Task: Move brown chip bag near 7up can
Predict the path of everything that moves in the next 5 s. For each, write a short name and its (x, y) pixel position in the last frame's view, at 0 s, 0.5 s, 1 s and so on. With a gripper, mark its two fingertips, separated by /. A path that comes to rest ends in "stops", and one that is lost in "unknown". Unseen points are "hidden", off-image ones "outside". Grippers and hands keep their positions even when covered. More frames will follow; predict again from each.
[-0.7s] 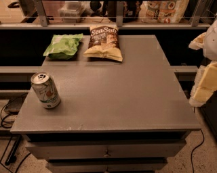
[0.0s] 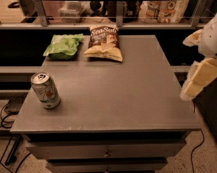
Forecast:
brown chip bag: (104, 44) (104, 44) (104, 44) (104, 44) (104, 44) (104, 44) (104, 44) (103, 43) (103, 40) (103, 37) (98, 45)
robot gripper: (185, 98)/(185, 88) (158, 80)/(159, 72) (149, 75)/(151, 66) (128, 67)/(129, 60) (112, 61)/(114, 55) (101, 58)/(104, 52) (98, 57)/(101, 50) (98, 55)/(100, 49) (99, 50)/(100, 46) (100, 47)/(101, 43) (97, 54)/(97, 50)

